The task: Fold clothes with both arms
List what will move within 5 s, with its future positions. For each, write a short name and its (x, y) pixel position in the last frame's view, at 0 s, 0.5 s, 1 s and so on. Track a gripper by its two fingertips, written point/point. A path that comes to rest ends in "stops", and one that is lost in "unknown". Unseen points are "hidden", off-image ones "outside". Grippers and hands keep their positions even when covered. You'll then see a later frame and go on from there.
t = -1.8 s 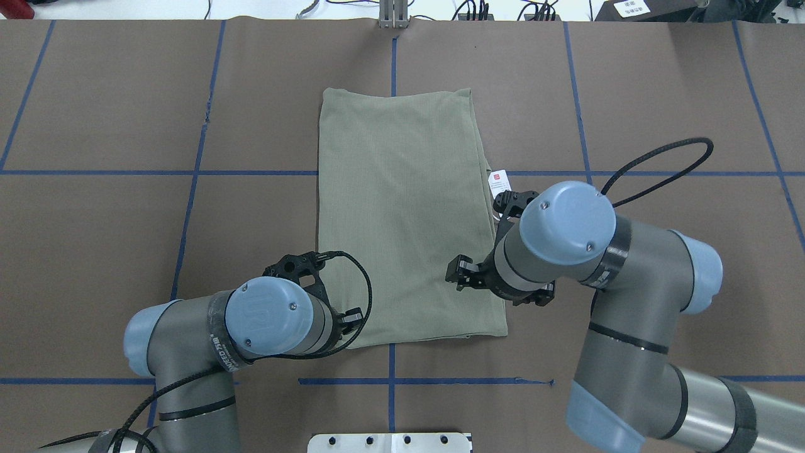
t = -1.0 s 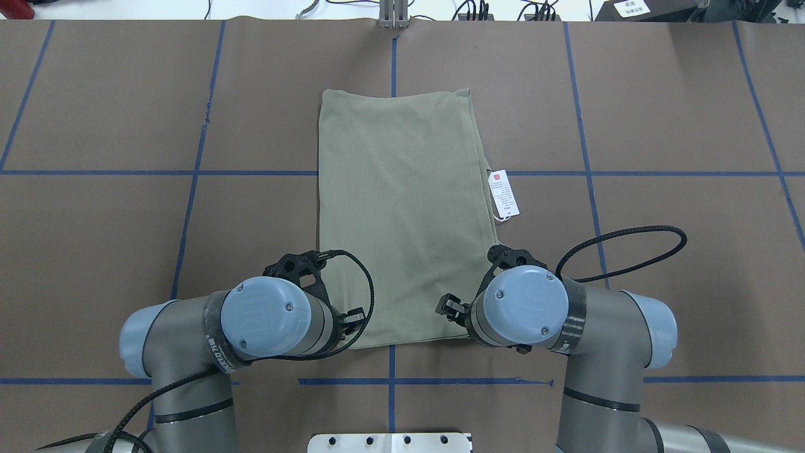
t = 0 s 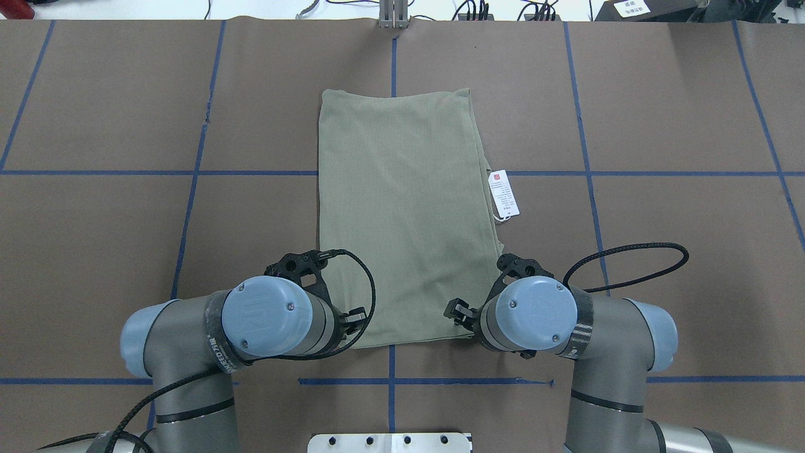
olive green garment with tag: (406, 219) (406, 219) (406, 219) (405, 223) (404, 229) (403, 244) (402, 276) (399, 272) (400, 244) (398, 229) (396, 217)
robot's left gripper: (340, 333)/(342, 332) (341, 333)/(343, 332) (341, 333)/(343, 332) (340, 333)/(342, 332) (340, 334)/(342, 333) (338, 360)/(340, 360) (335, 401)/(338, 401) (332, 376)/(334, 375) (322, 282)/(324, 281) (324, 228)/(326, 228) (323, 172)/(326, 171)
robot's right gripper: (460, 320)/(504, 343) (461, 321)/(505, 344) (463, 324)/(498, 341) (473, 333)/(477, 335) (463, 329)/(465, 330) (466, 336)/(468, 338) (471, 375)/(474, 377) (467, 344)/(469, 346) (454, 259)/(456, 261) (441, 200)/(443, 202) (435, 165)/(438, 168)

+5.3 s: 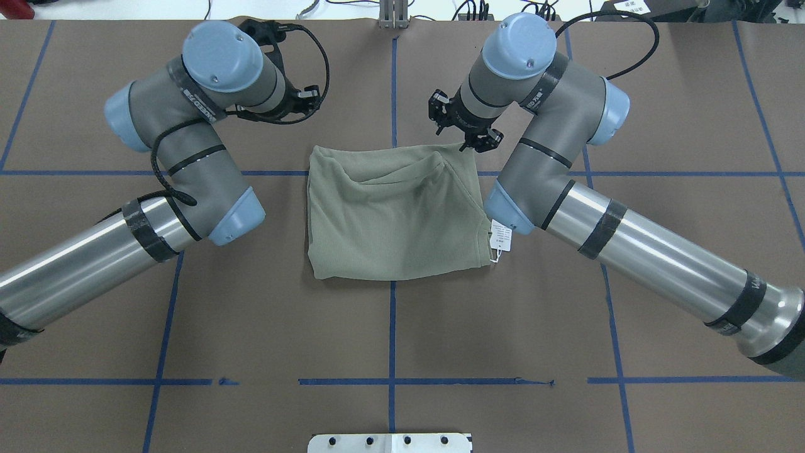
robot's left gripper: (280, 117)/(306, 112) (222, 93)/(269, 91) (79, 82)/(129, 93) outside outside outside outside outside stops
robot's right gripper: (441, 132)/(461, 146) (475, 92)/(514, 115) (621, 80)/(665, 91) (772, 103)/outside outside outside outside outside outside outside outside

